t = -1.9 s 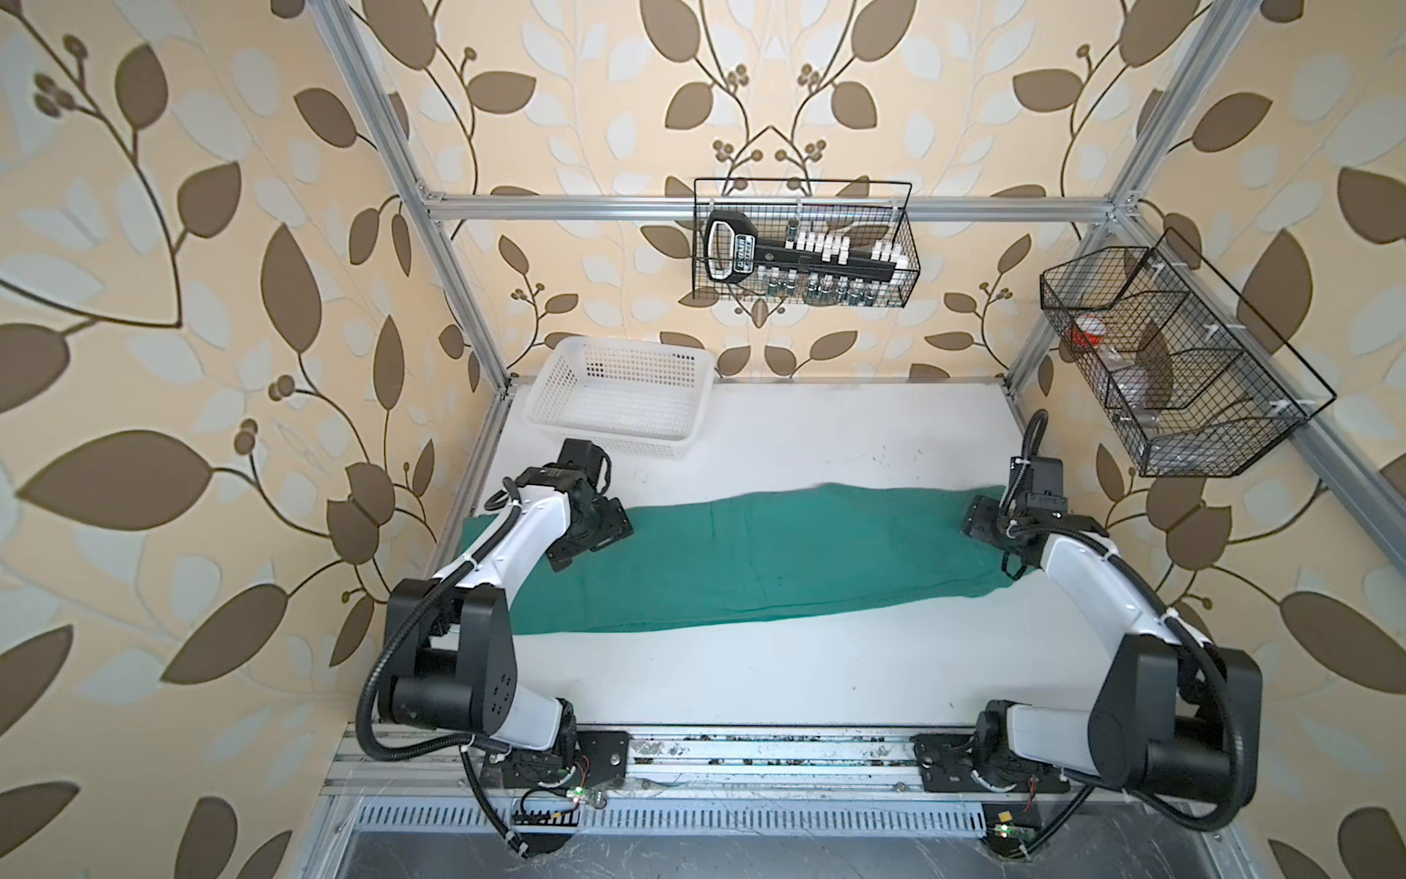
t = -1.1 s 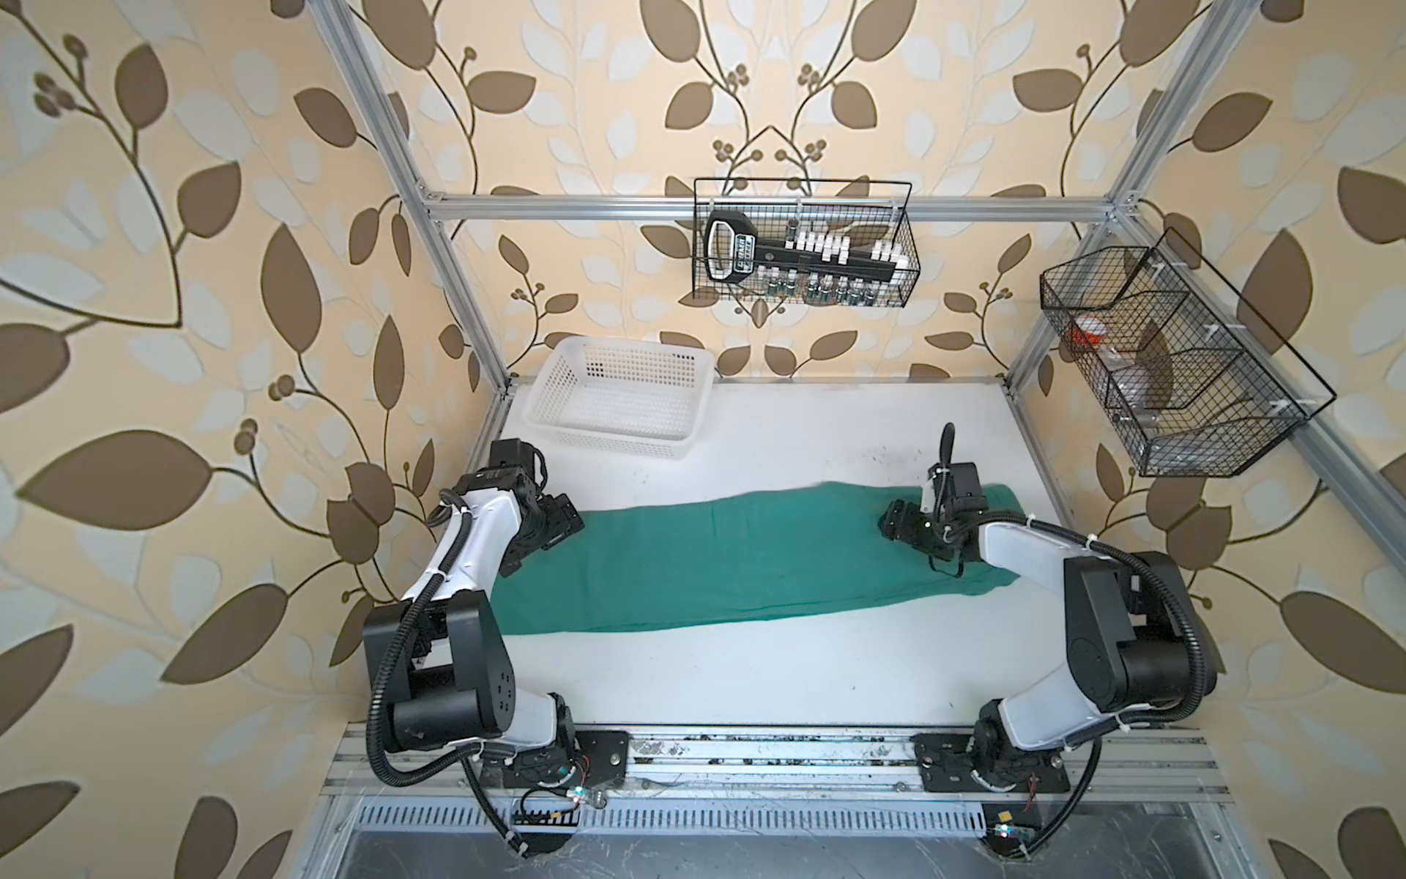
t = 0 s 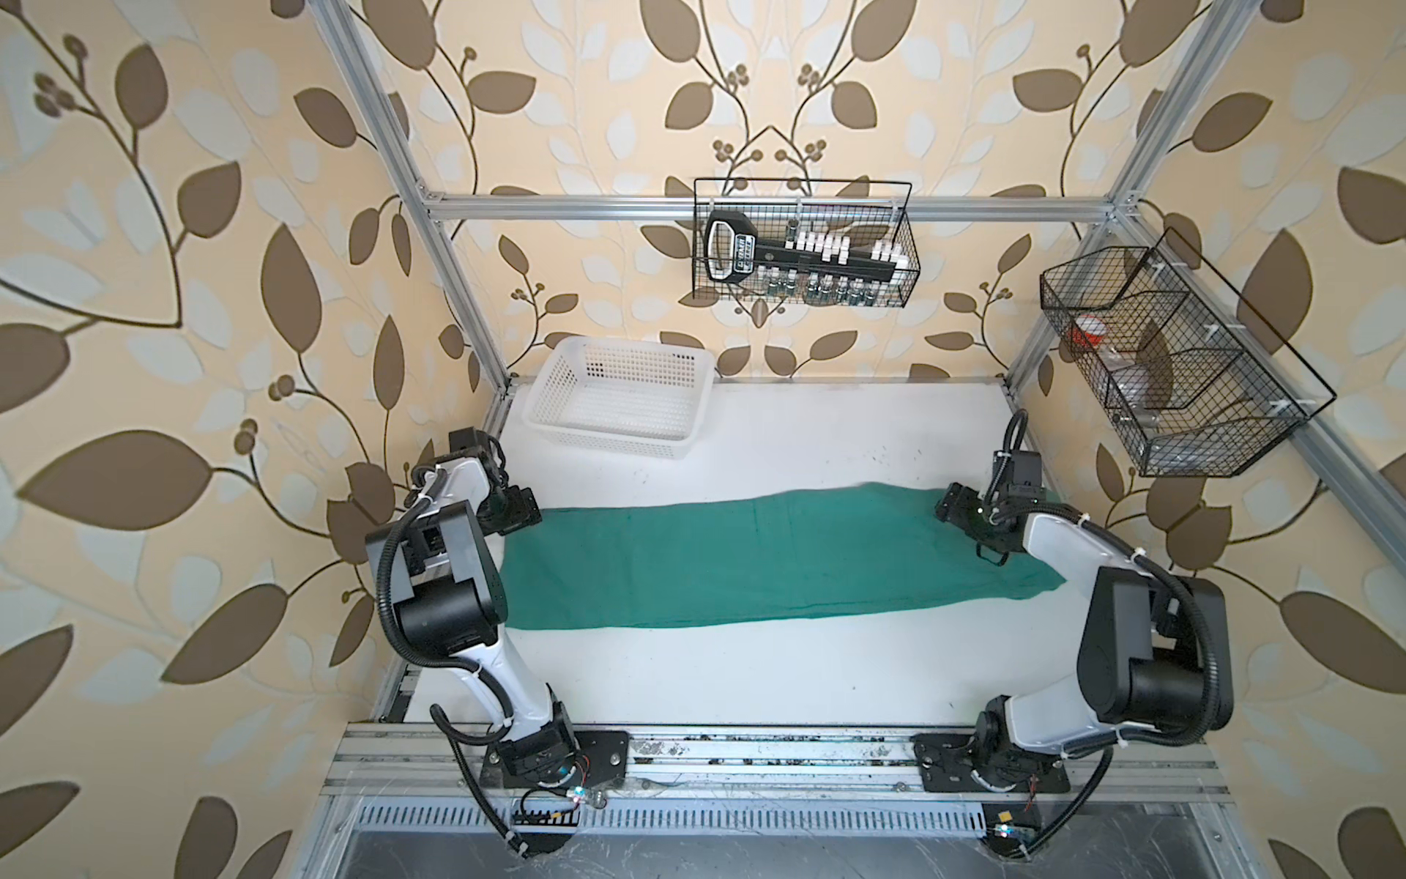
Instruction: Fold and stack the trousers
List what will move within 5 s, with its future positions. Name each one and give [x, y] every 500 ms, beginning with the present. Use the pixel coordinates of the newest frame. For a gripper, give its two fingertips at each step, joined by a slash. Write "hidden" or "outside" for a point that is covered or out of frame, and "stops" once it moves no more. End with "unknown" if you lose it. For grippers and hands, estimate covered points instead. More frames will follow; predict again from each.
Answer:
green trousers: [771, 558] [778, 558] [778, 558] [780, 558] [796, 556] [837, 552] [863, 552] stops
robot's left gripper: [480, 544]/[528, 524] [488, 550]/[527, 532] [518, 531]/[519, 530] [520, 536]/[521, 535] [594, 505]/[596, 504] [699, 484]/[700, 483] [772, 475]/[773, 474] [800, 476]/[802, 475] [835, 485]/[835, 484] [828, 489]/[864, 464] [697, 505]/[739, 488]
robot's right gripper: [938, 506]/[976, 528] [887, 494]/[927, 507] [887, 497]/[927, 510] [880, 514]/[919, 527] [872, 528]/[909, 541] [868, 535]/[904, 548] [876, 535]/[911, 550] [882, 537]/[916, 552] [885, 537]/[918, 552] [885, 534]/[922, 547] [813, 542]/[844, 536]

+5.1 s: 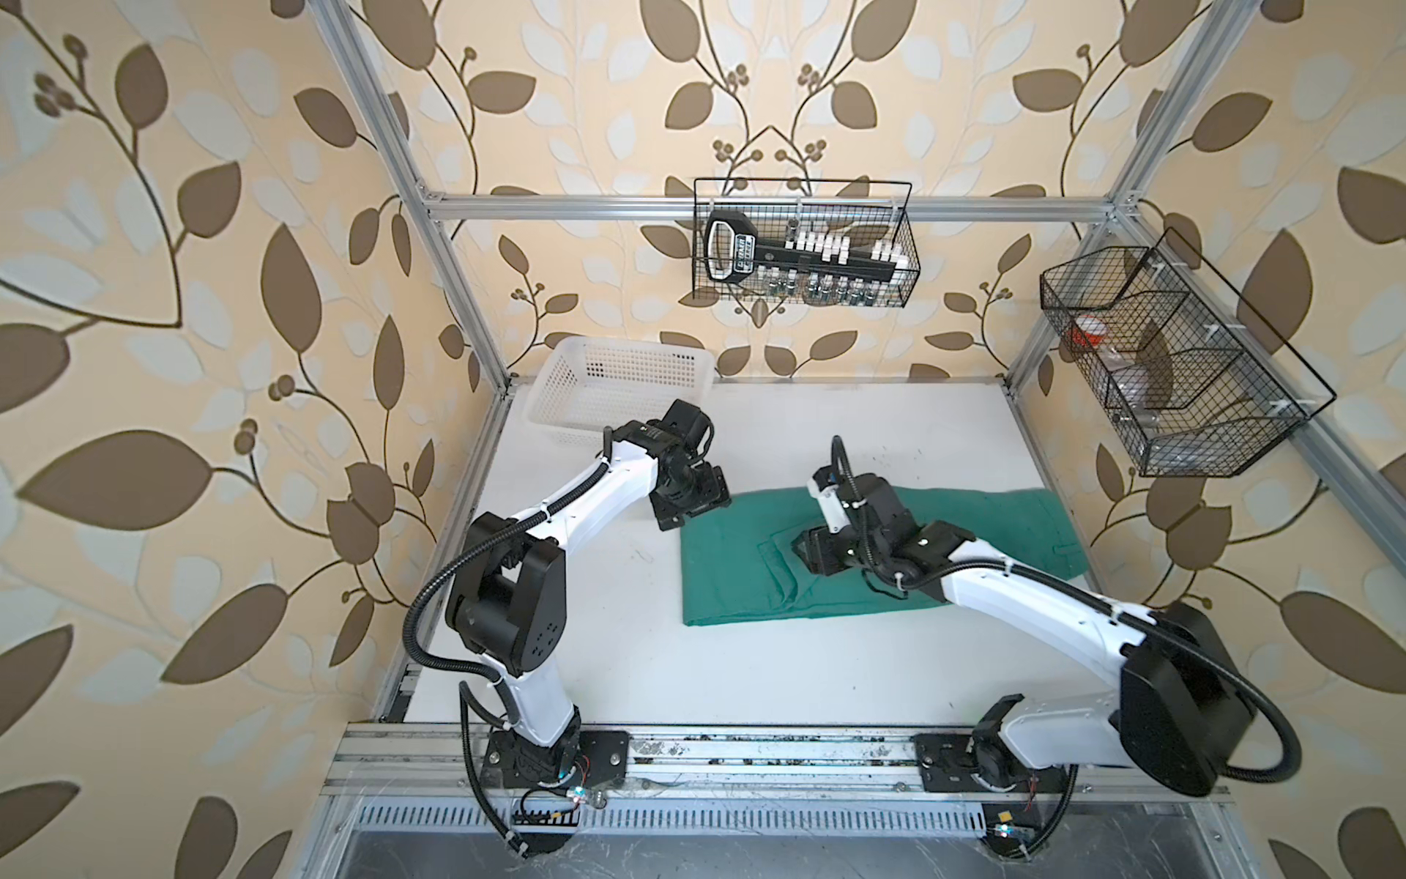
green trousers: [874, 552] [874, 552] [874, 552] [874, 552] [874, 552] [875, 554] [877, 558] [877, 558] [873, 558] [802, 556] [738, 555]
robot's left gripper: [688, 521]/[728, 505] [694, 559]/[722, 545] [694, 564]/[720, 550] [695, 564]/[720, 550] [683, 554]/[716, 541] [660, 549]/[698, 536] [665, 572]/[697, 558] [688, 581]/[709, 572] [696, 564]/[697, 563] [631, 545]/[632, 545] [542, 508]/[544, 507]
robot's right gripper: [793, 546]/[821, 537] [749, 547]/[767, 534] [772, 554]/[787, 538] [846, 579]/[867, 568] [852, 587]/[877, 579] [816, 563]/[831, 560] [839, 595]/[853, 593] [837, 593]/[851, 592] [829, 595]/[845, 593] [825, 548]/[853, 550] [883, 545]/[913, 552]

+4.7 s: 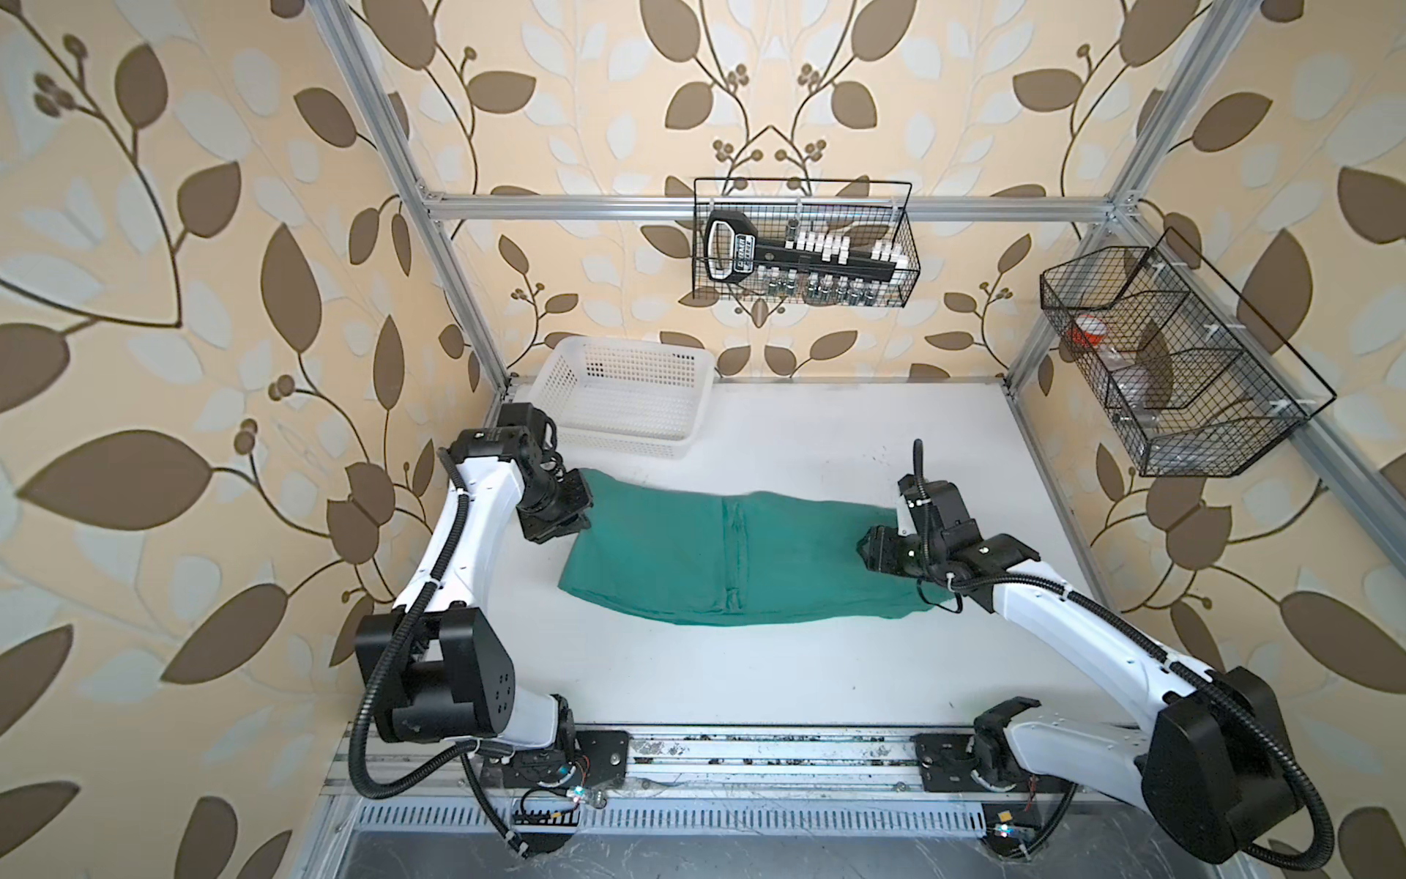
green trousers: [751, 554] [725, 555] [723, 555] [746, 557] [762, 560] [770, 557] stops
robot's left gripper: [585, 526]/[586, 525] [552, 499]/[554, 498] [649, 501]/[650, 500] [749, 505]/[751, 504] [819, 514]/[820, 513] [853, 520]/[854, 520] [860, 545]/[875, 540] [837, 534]/[866, 529] [713, 535]/[744, 527] [691, 538]/[723, 531] [655, 504]/[710, 497]
robot's right gripper: [858, 548]/[888, 553] [880, 566]/[904, 571] [868, 577]/[884, 580] [865, 577]/[882, 579] [860, 576]/[875, 578] [857, 576]/[872, 578] [870, 562]/[888, 567] [891, 528]/[909, 532] [847, 584]/[863, 585] [844, 574]/[877, 572] [765, 583]/[811, 569]

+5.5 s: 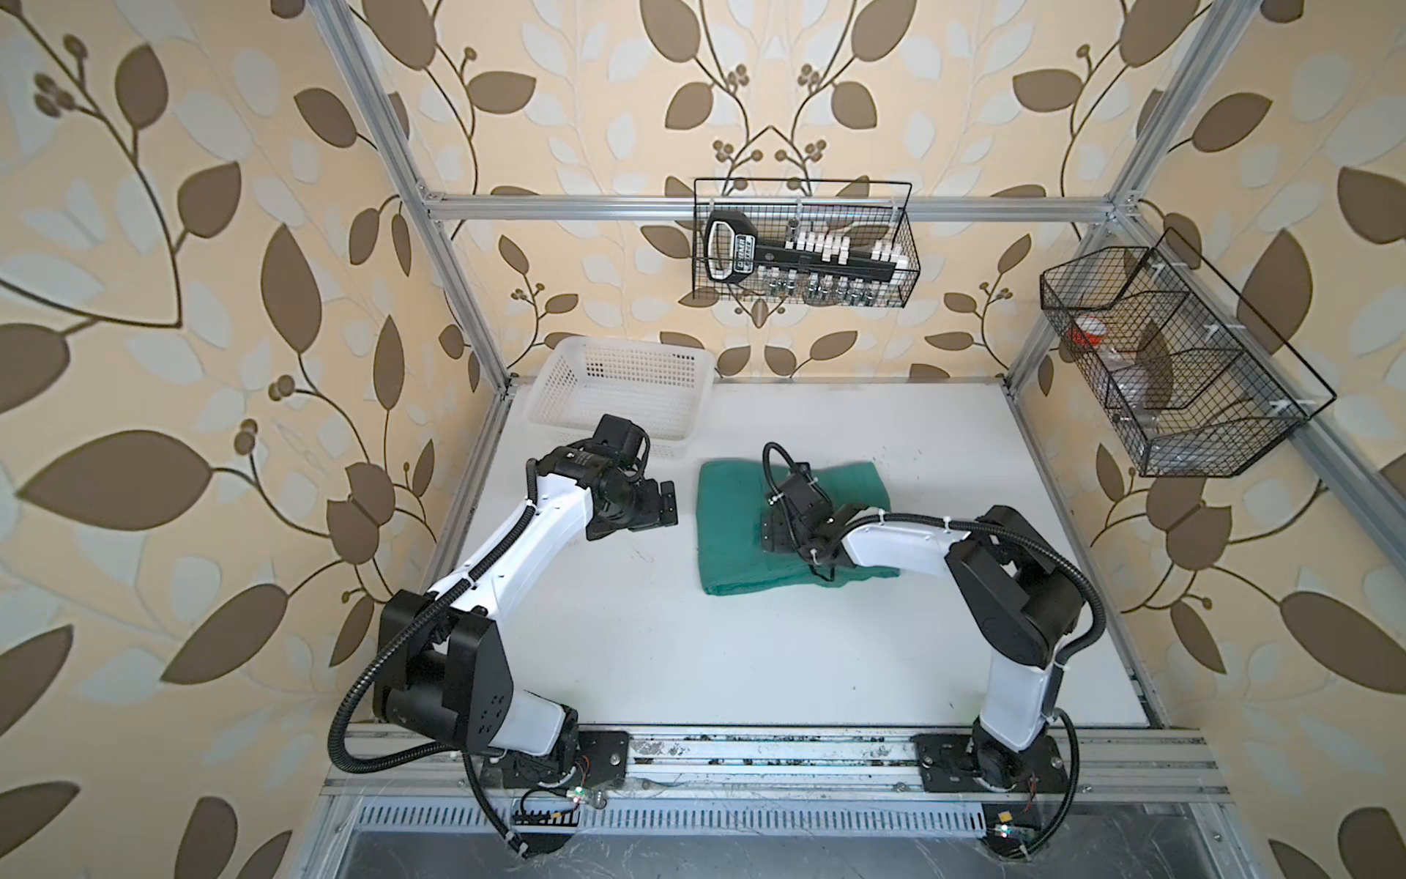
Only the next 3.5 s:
green trousers: [793, 523] [802, 477] [800, 458] [800, 448] [797, 442] [791, 429] stops
robot's left gripper: [620, 526]/[674, 516] [616, 526]/[669, 516] [614, 533]/[667, 522] [621, 529]/[673, 518] [622, 529]/[674, 518] [622, 530]/[674, 518] [594, 509]/[647, 497] [553, 530]/[606, 519]
robot's right gripper: [768, 529]/[814, 528] [778, 476]/[822, 481] [774, 435]/[815, 436] [813, 435]/[858, 435] [806, 488]/[838, 490] [791, 458]/[824, 462] [857, 448]/[907, 455] [921, 516]/[977, 522]

